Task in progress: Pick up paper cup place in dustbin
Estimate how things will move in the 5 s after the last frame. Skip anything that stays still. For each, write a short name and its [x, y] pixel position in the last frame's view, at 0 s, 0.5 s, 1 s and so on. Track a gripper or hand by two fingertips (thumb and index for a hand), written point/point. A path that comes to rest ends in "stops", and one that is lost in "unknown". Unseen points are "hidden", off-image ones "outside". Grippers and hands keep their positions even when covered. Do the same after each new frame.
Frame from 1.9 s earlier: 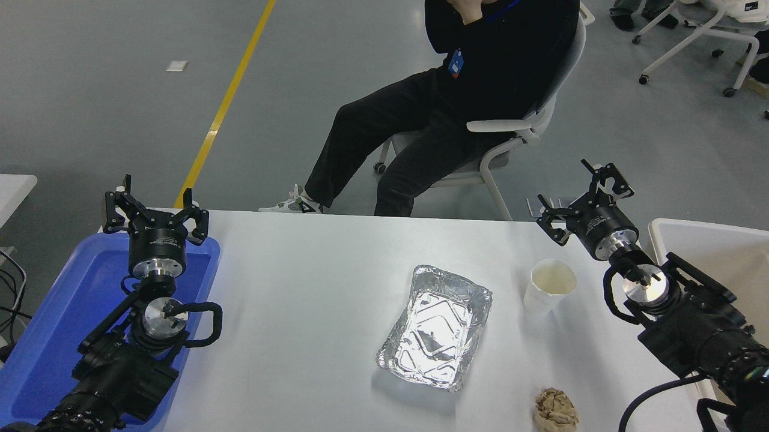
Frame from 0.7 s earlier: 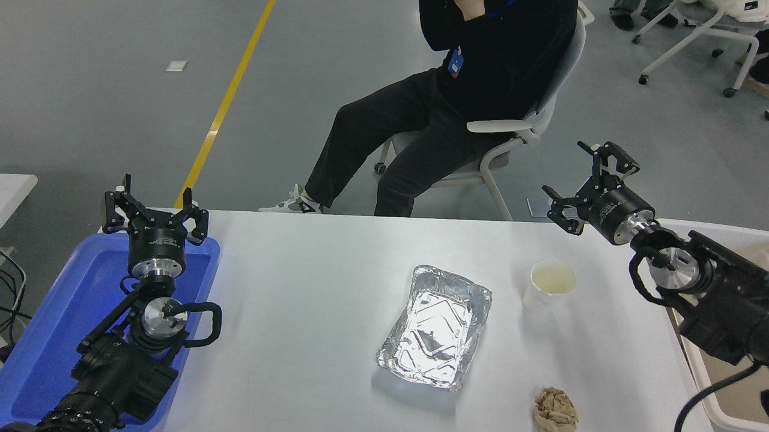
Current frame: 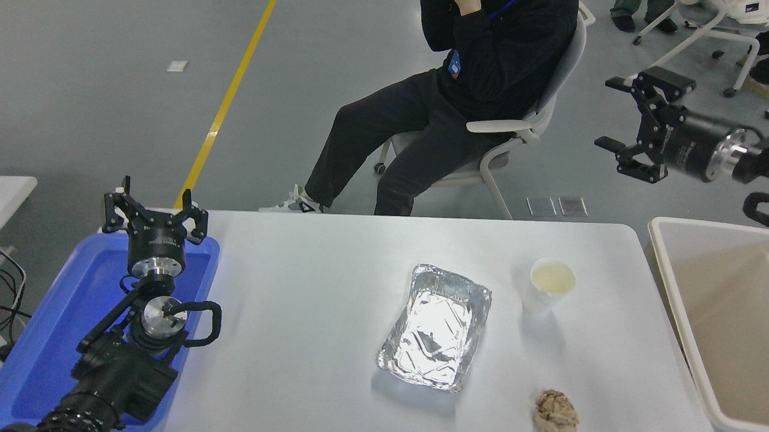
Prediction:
human hand on the left: outside outside outside outside outside outside outside outside [461, 160]/[454, 175] [460, 177]/[450, 188] [465, 189]/[459, 200]
human hand on the right: outside outside outside outside outside outside outside outside [459, 119]/[455, 128] [467, 133]/[464, 152] [473, 132]/[470, 153]
robot's right gripper: [609, 79]/[601, 134] [587, 97]/[618, 135] [526, 146]/[580, 150] [530, 227]/[586, 214] [541, 230]/[596, 217] [561, 222]/[612, 209] [564, 239]/[612, 229] [563, 258]/[609, 250] [561, 271]/[604, 264] [558, 276]/[586, 272] [569, 275]/[569, 275]

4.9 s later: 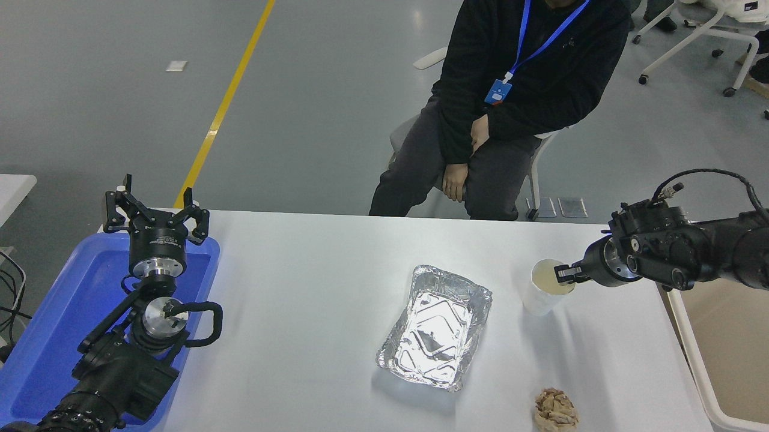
white paper cup: [548, 288] [554, 276] [573, 239] [617, 178] [709, 115] hidden hidden [765, 305] [757, 328] hidden hidden
human hand on the right: [473, 132]/[471, 154] [470, 130]/[467, 152] [469, 130]/[465, 151] [469, 130]/[465, 151] [469, 130]/[465, 151] [469, 130]/[466, 151] [520, 171]/[510, 185] [640, 214]/[652, 219] [673, 222]/[691, 226] stops
robot's right gripper: [569, 275]/[569, 275] [567, 273]/[567, 273] [590, 229]/[590, 229] [631, 159]/[631, 159] [747, 90]/[747, 90] outside outside outside outside outside outside

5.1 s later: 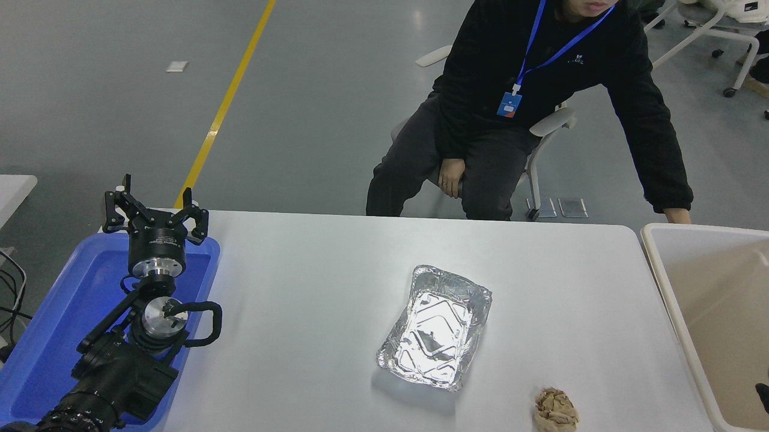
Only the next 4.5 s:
human hand on the right: [670, 226]/[686, 230] [667, 227]/[681, 232] [629, 227]/[637, 236] [554, 33]/[567, 15] [547, 19]/[561, 4] stops
robot's right gripper: outside outside outside outside outside [763, 170]/[744, 218] [703, 111]/[711, 161] [662, 96]/[687, 141] [574, 149]/[623, 174] [521, 193]/[583, 198]

